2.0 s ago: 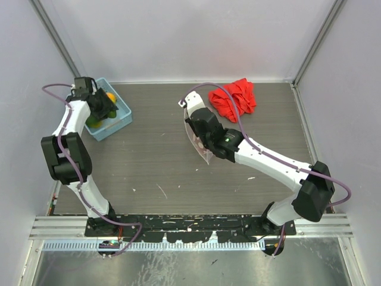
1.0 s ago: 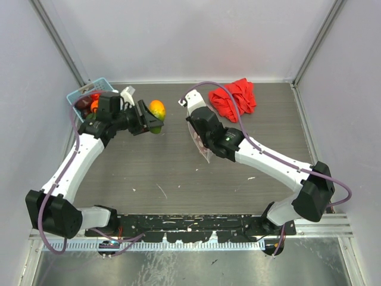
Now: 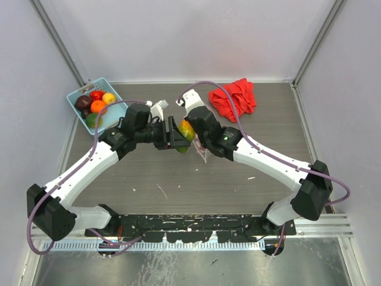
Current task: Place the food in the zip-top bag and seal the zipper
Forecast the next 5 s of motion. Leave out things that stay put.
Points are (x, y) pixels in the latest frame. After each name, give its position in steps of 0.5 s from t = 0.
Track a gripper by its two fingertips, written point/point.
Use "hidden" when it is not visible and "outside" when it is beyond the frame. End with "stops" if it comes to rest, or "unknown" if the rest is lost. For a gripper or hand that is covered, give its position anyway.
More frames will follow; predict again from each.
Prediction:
orange-green mango: (185, 135) (183, 139) (185, 133) (189, 136) (192, 139) (196, 142) (195, 145) (187, 148) (182, 155) stops
clear dotted zip-top bag: (202, 134) (199, 132) (198, 134) (197, 135) (196, 136) (194, 137) (192, 138) (187, 142) (184, 148) (182, 148) (182, 146)
red apple: (205, 142) hidden hidden hidden hidden hidden hidden (179, 162) (175, 169) (173, 170) (172, 166)
robot's left gripper: (180, 146)/(189, 144) (176, 149)/(186, 147) (179, 143)/(189, 140) (179, 143)/(190, 140) (178, 142)/(191, 138) (177, 147)/(187, 143) (188, 151)/(189, 151) (190, 140)/(190, 140) (187, 144)/(188, 144) (182, 142)/(182, 142) (177, 141)/(178, 141)
robot's right gripper: (201, 116)/(201, 115) (198, 117)/(198, 117) (194, 119)/(194, 119) (192, 120)/(192, 120) (191, 121)/(191, 121) (191, 121)/(191, 121) (192, 121)/(192, 121) (200, 118)/(201, 118) (203, 124)/(203, 124) (200, 123)/(200, 123) (199, 124)/(199, 124)

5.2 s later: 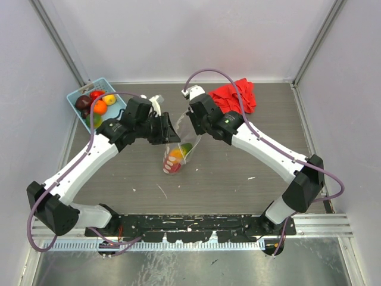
orange-green mango: (180, 152) (180, 153) (178, 153) (176, 153) (178, 151) (182, 148) (184, 145) (183, 144) (185, 142) (188, 138) (195, 137)
clear dotted zip-top bag: (182, 145) (181, 146) (179, 146) (176, 144) (177, 142) (180, 139) (183, 139) (185, 139) (186, 137) (190, 133) (195, 133)
red apple: (172, 165) (171, 166) (170, 166) (168, 166) (172, 164) (180, 161) (188, 159) (195, 157) (197, 154) (200, 150) (208, 148)
robot's left gripper: (172, 141)/(179, 139) (170, 128)/(184, 126) (172, 130)/(174, 130) (170, 130)/(171, 130) (168, 129)/(169, 129) (167, 140)/(167, 140) (167, 138)/(168, 138) (168, 144)/(168, 144) (169, 139)/(170, 139) (168, 133)/(170, 132) (158, 125)/(170, 122)
robot's right gripper: (197, 124)/(198, 124) (194, 126)/(194, 126) (193, 126)/(194, 126) (187, 134)/(197, 131) (192, 131)/(192, 130) (199, 125)/(200, 125) (189, 121)/(189, 121) (197, 120)/(197, 120) (205, 123)/(205, 123) (200, 119)/(201, 119) (203, 120)/(203, 120)

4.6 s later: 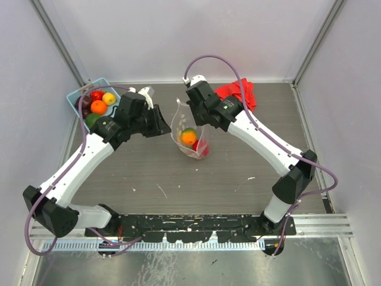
orange-green mango: (189, 136) (197, 137) (204, 138) (204, 138) (205, 139) (207, 140) (207, 140) (208, 140) (208, 141) (207, 141) (205, 142)
clear dotted zip-top bag: (190, 132) (197, 134) (203, 136) stops
round green-yellow fruit: (93, 120) hidden hidden hidden (94, 120) (95, 120) (98, 121) (103, 115) (109, 109) (130, 114) (151, 120)
red apple: (201, 148) (211, 148) (219, 147) (219, 147) stops
robot's left gripper: (166, 130)/(170, 129) (155, 125)/(170, 121) (130, 119)/(147, 111) (102, 124)/(119, 113) (91, 117)/(108, 108) (88, 122)/(104, 115) (90, 125)/(105, 119) (96, 125)/(109, 117) (104, 114)/(116, 103) (126, 116)/(139, 106) (149, 122)/(162, 117)
robot's right gripper: (200, 117)/(201, 117) (203, 119)/(203, 119) (204, 122)/(205, 122) (204, 122)/(205, 122) (204, 123)/(205, 123) (205, 125)/(205, 125) (205, 126)/(205, 126) (204, 127)/(204, 126) (206, 126)/(206, 125) (210, 122)/(210, 122) (207, 121)/(207, 121)

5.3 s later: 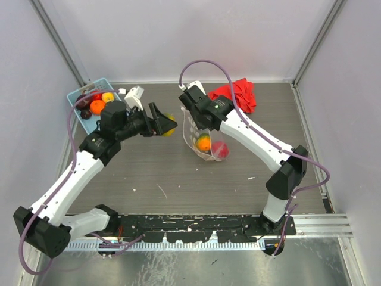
orange-green mango: (204, 143) (202, 144) (201, 145) (199, 145) (198, 144) (197, 144) (198, 145) (198, 146) (186, 150) (173, 155) (174, 152)
clear dotted zip-top bag: (203, 138) (202, 140) (201, 141) (200, 142) (200, 143) (199, 143) (199, 143) (199, 143) (192, 147) (185, 151) (186, 149)
round green-yellow fruit: (166, 125) (181, 130) (185, 131) (189, 133) (193, 141) (198, 151) (199, 152) (199, 153) (193, 154) (186, 156) (188, 153)
red apple: (220, 150) (218, 151) (216, 152) (214, 154) (214, 154) (215, 154) (215, 154) (216, 154) (198, 163) (179, 172) (181, 170)
robot's left gripper: (163, 124)/(175, 123) (181, 127)/(194, 132) (182, 130)/(197, 136) (181, 130)/(196, 137) (179, 131)/(196, 138) (174, 130)/(193, 136) (163, 144)/(180, 143) (179, 151)/(181, 151) (182, 135)/(183, 135) (183, 142)/(184, 142) (176, 138)/(176, 138)
robot's right gripper: (206, 122)/(206, 121) (203, 124)/(203, 124) (200, 125)/(200, 125) (198, 126)/(199, 126) (198, 127)/(199, 126) (198, 127)/(198, 126) (197, 128)/(198, 128) (198, 130)/(198, 129) (205, 129)/(205, 129) (206, 135)/(206, 135) (209, 129)/(209, 129)

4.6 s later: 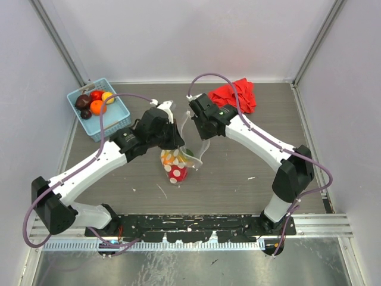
orange-green mango: (171, 155) (175, 152) (178, 148) (182, 145) (185, 143) (188, 142) (190, 142) stops
clear dotted zip-top bag: (184, 151) (186, 148) (189, 145) (191, 142) (193, 140) (195, 139) stops
round green-yellow fruit: (185, 156) (189, 152) (192, 148) (195, 146) (199, 145) (201, 144) (204, 143) stops
orange: (98, 107) (98, 107) (98, 107) (98, 107) (98, 107) (98, 107) hidden hidden hidden hidden (111, 129)
red apple: (177, 173) (182, 169) (187, 166) (190, 164) (193, 162) (197, 160) (201, 159) stops
light blue basket: (99, 110) (99, 110) (99, 110) (99, 110) (99, 110) (99, 110) (99, 110) (102, 114) (107, 120) (110, 125) (113, 130)
small yellow fruit: (108, 98) (108, 98) (108, 98) (108, 98) (108, 98) (108, 98) (109, 97) (112, 101) (117, 107) (121, 114) (124, 120)
red pepper: (97, 95) (97, 95) (97, 95) (97, 95) (97, 95) (97, 95) hidden hidden hidden hidden (114, 116)
dark maroon apple: (83, 102) (83, 102) (83, 102) (83, 102) (83, 102) (83, 102) hidden hidden hidden hidden (98, 121)
small dark plum: (86, 114) (86, 114) (86, 114) (86, 114) (86, 114) (86, 114) hidden hidden hidden hidden (99, 133)
robot's left gripper: (183, 142)/(183, 142) (175, 138)/(176, 138) (176, 141)/(176, 141) (175, 137)/(176, 137) (163, 131)/(175, 131) (129, 119)/(148, 113) (108, 117)/(125, 106) (117, 120)/(132, 110) (125, 137)/(139, 125) (124, 145)/(140, 134) (104, 126)/(122, 117)
robot's right gripper: (206, 135)/(206, 135) (209, 128)/(209, 128) (211, 127)/(211, 127) (212, 125)/(212, 125) (212, 125)/(212, 124) (212, 123)/(212, 123) (210, 124)/(210, 124) stops

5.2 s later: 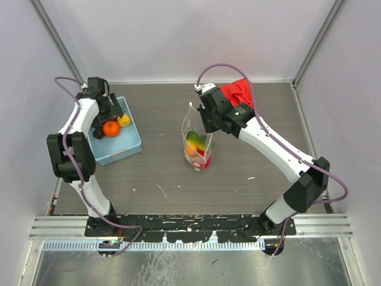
orange: (111, 129) (112, 129) (114, 129) (113, 125) (124, 119) (150, 113) (174, 113) (189, 123) (190, 133) (190, 143) (191, 150)
robot's left gripper: (103, 125)/(120, 117) (103, 130)/(119, 123) (107, 134)/(122, 127) (107, 131)/(122, 124) (117, 124)/(131, 116) (146, 116)/(159, 113) (172, 116)/(184, 123) (188, 120)/(198, 134) (188, 120)/(197, 137) (187, 119)/(196, 137) (184, 117)/(196, 135)

